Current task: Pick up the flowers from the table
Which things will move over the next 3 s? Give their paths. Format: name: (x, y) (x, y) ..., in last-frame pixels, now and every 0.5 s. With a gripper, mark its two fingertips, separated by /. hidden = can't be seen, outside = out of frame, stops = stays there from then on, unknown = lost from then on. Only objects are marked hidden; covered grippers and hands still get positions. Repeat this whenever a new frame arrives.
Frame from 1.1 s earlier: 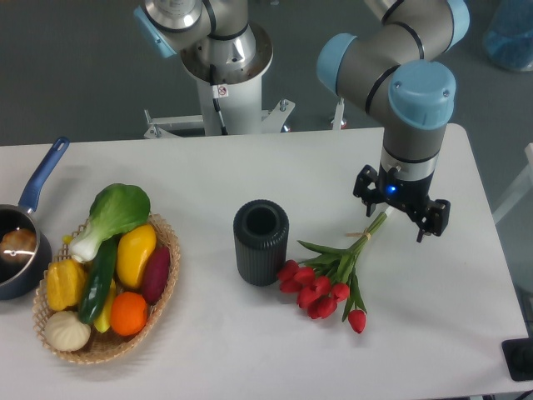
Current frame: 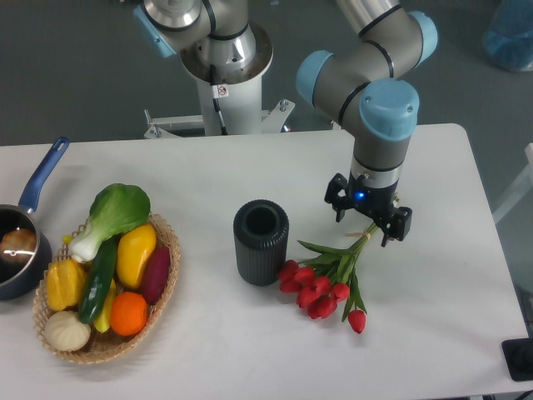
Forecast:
bouquet of red tulips: (333, 275) (333, 275) (333, 275) (333, 273) (336, 270) (358, 271) (386, 275)
gripper: (380, 240)/(339, 218) (373, 255)/(334, 231) (362, 272)/(326, 247) (356, 279)/(322, 254) (345, 270)/(334, 263) (363, 268)/(359, 266) (401, 274)/(397, 273)

